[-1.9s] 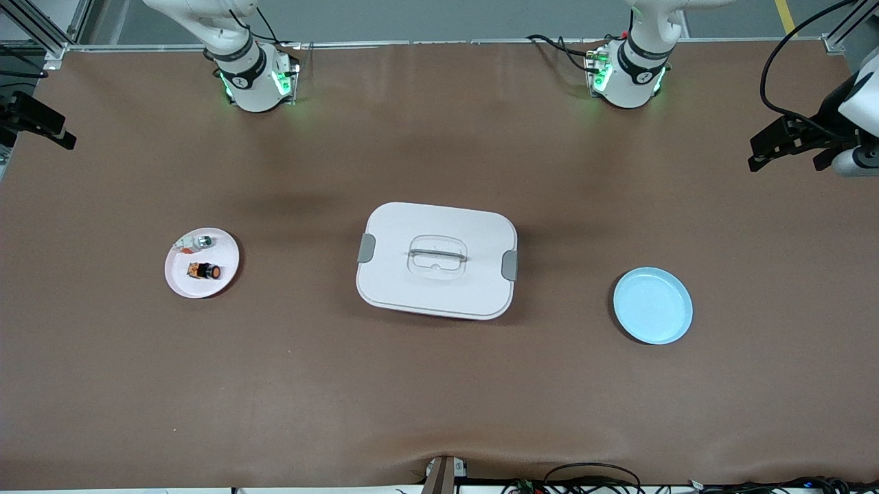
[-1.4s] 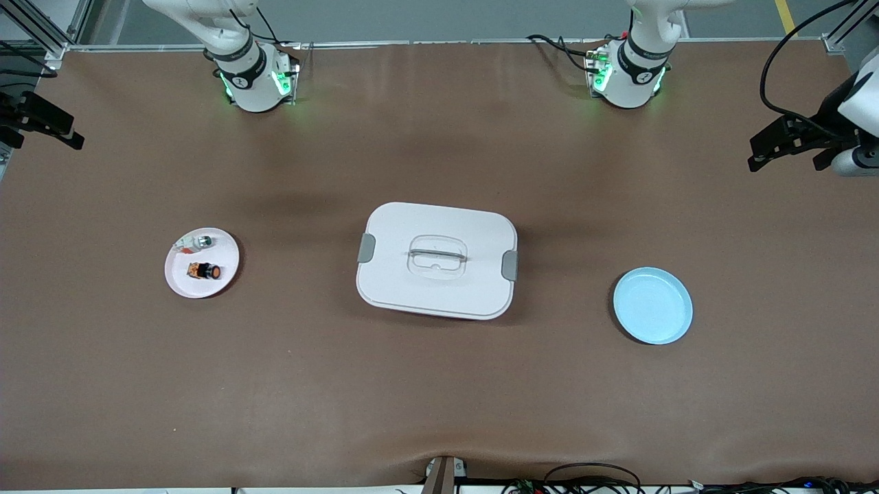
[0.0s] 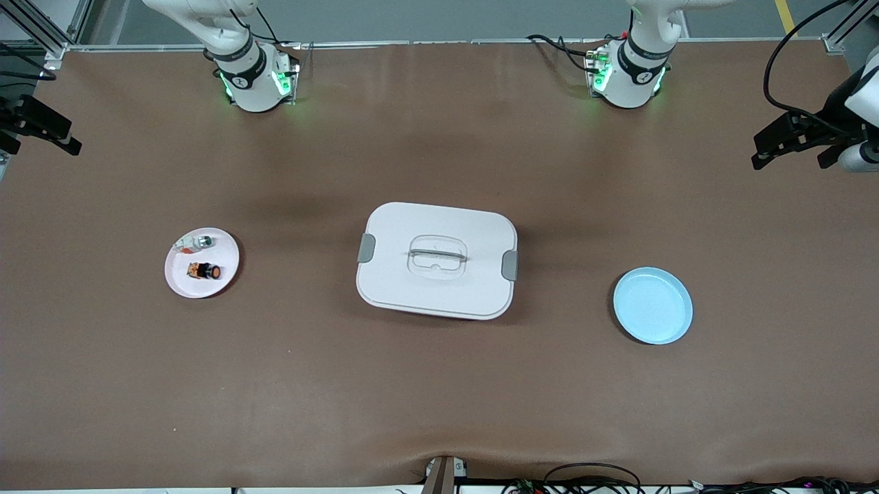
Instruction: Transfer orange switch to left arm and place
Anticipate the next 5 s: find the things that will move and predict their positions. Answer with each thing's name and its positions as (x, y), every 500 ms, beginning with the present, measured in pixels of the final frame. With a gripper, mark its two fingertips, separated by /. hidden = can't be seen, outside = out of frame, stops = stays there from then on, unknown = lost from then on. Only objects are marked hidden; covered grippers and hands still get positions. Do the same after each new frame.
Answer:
robot's right gripper: (21, 150)/(78, 151) (34, 162)/(88, 163) (79, 199)/(128, 198) (114, 217)/(158, 217) (137, 237)/(178, 237) (154, 261)/(191, 263) (162, 269)/(197, 272) (175, 270)/(209, 271) (179, 269)/(212, 269) (183, 269)/(215, 269) (186, 269)/(216, 269)

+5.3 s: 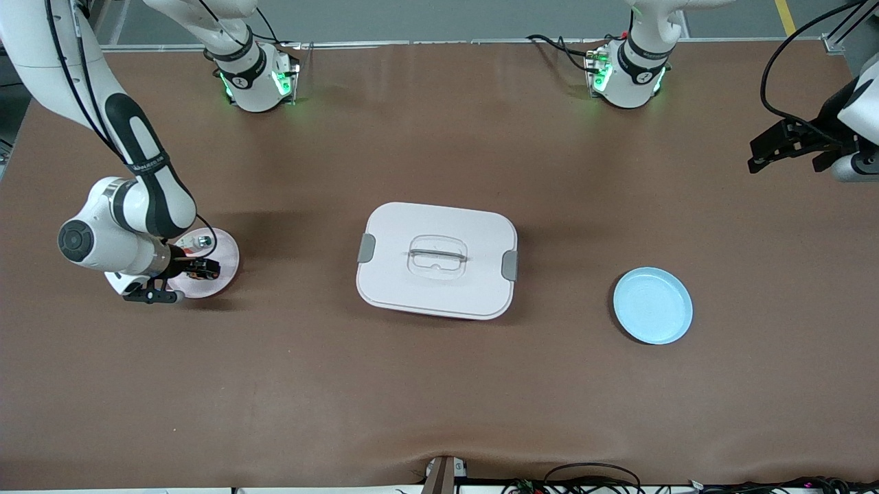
orange and black switch: (205, 272) (205, 265) (235, 248) (290, 235) (344, 223) (397, 210) (422, 214) (432, 211) (446, 214) stops
robot's left gripper: (753, 168)/(812, 167) (753, 168)/(812, 167) (753, 168)/(812, 167) (692, 159)/(747, 166) (601, 161)/(647, 177) (521, 166)/(561, 183) (465, 182)/(500, 197) (440, 207)/(468, 217) (431, 209)/(457, 218) (433, 216)/(454, 224) (434, 219)/(447, 224)
robot's right gripper: (191, 269)/(215, 270) (191, 261)/(214, 264) (227, 239)/(248, 251) (290, 220)/(309, 243) (343, 199)/(359, 228) (402, 202)/(414, 236) (426, 206)/(437, 241) (436, 204)/(446, 239) (451, 208)/(460, 242) stops

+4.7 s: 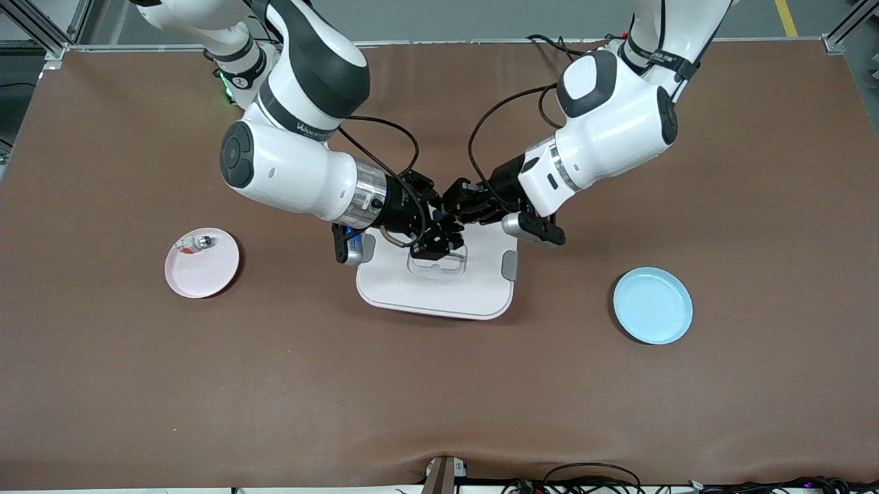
orange and black switch: (446, 214) (447, 216) (511, 239) (575, 263) (631, 284) (644, 292) (657, 300) (660, 303) (657, 302) stops
robot's left gripper: (434, 218)/(449, 223) (434, 219)/(446, 224) (446, 230)/(459, 235) (532, 260)/(545, 265) (632, 270)/(644, 279) (673, 280)/(683, 291) (674, 296)/(682, 309) (668, 292)/(672, 305) (662, 296)/(665, 309) (657, 299)/(659, 311) (658, 294)/(662, 318)
robot's right gripper: (451, 208)/(459, 243) (450, 209)/(459, 245) (421, 216)/(436, 259) (341, 234)/(373, 263) (229, 242)/(273, 255) (146, 235)/(195, 238) (123, 232)/(173, 232) (108, 223)/(159, 223) (99, 223)/(151, 223) (85, 224)/(139, 223) (61, 211)/(117, 211)

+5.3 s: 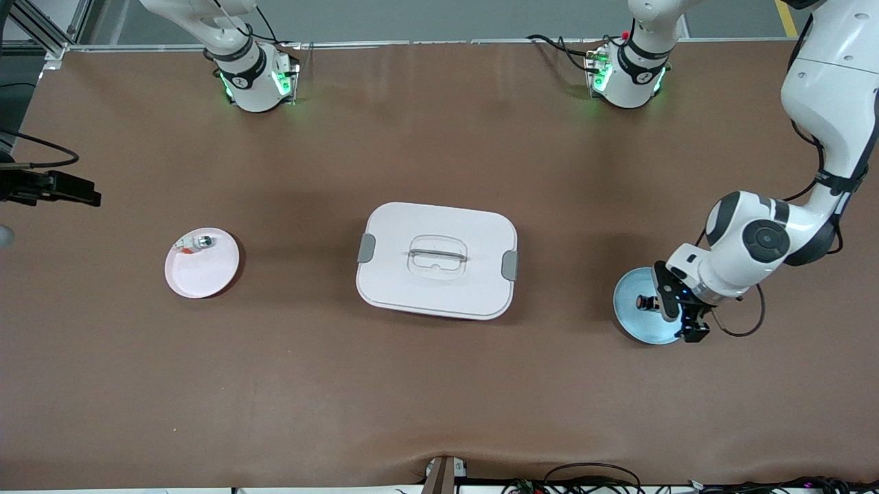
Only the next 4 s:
robot's left gripper: (669, 299)/(679, 335) (683, 296)/(705, 335) (693, 283)/(736, 314) (697, 280)/(748, 294) (702, 258)/(760, 262) (754, 219)/(817, 218) (757, 176)/(818, 175) (747, 153)/(806, 150) (743, 148)/(802, 146)
robot's right gripper: (40, 200)/(98, 200) (43, 196)/(100, 196) (41, 184)/(98, 185) (42, 181)/(99, 182) (44, 171)/(100, 174) stops

